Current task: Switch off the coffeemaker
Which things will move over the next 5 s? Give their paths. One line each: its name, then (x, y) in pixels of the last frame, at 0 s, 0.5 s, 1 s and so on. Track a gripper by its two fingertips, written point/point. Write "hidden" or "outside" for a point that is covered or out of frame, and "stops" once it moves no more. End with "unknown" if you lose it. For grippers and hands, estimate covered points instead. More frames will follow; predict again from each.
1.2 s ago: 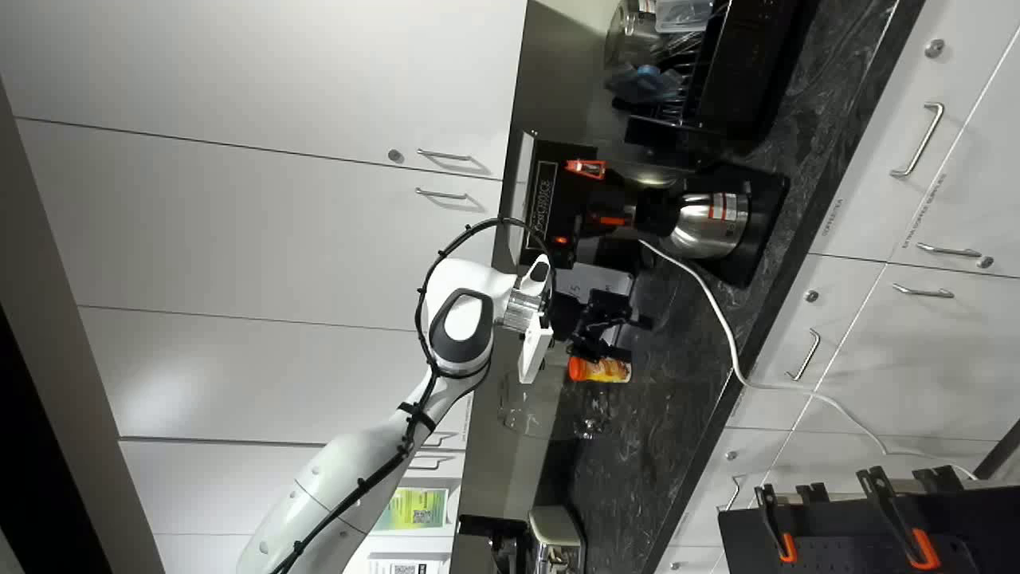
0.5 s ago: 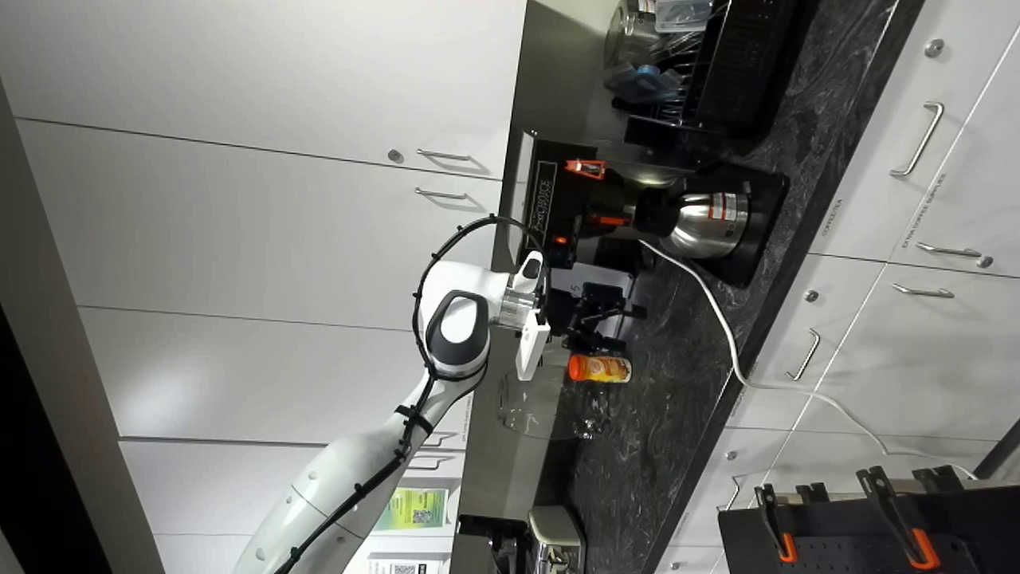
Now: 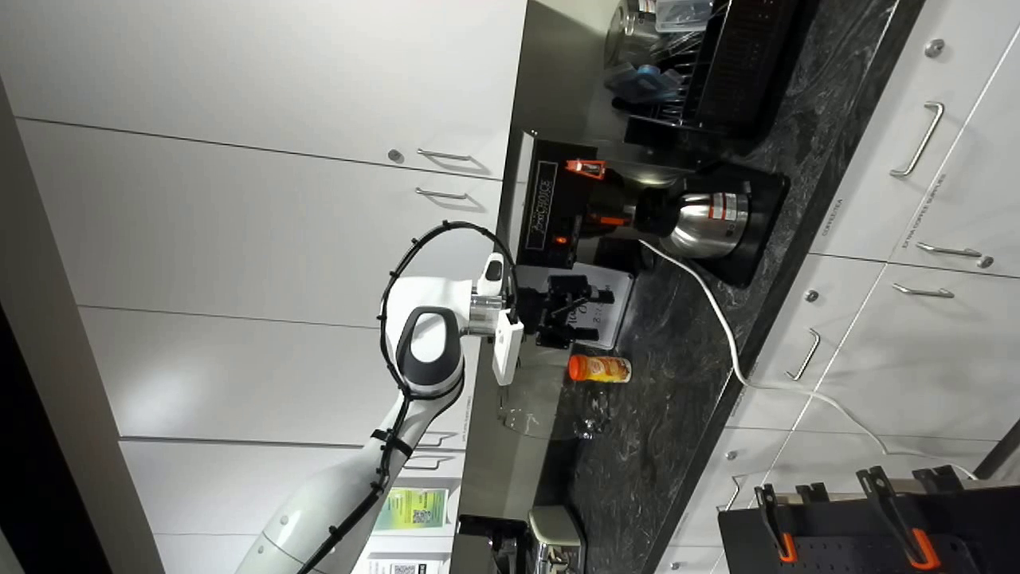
gripper: (613, 298)/(599, 333) (592, 265)/(582, 307) (587, 259)/(576, 307) (588, 259)/(577, 307) (586, 257)/(579, 294) (578, 255)/(577, 264) (578, 259)/(578, 260) (574, 255)/(574, 255) (570, 248)/(570, 249) (572, 242)/(572, 243) (572, 240)/(572, 240)

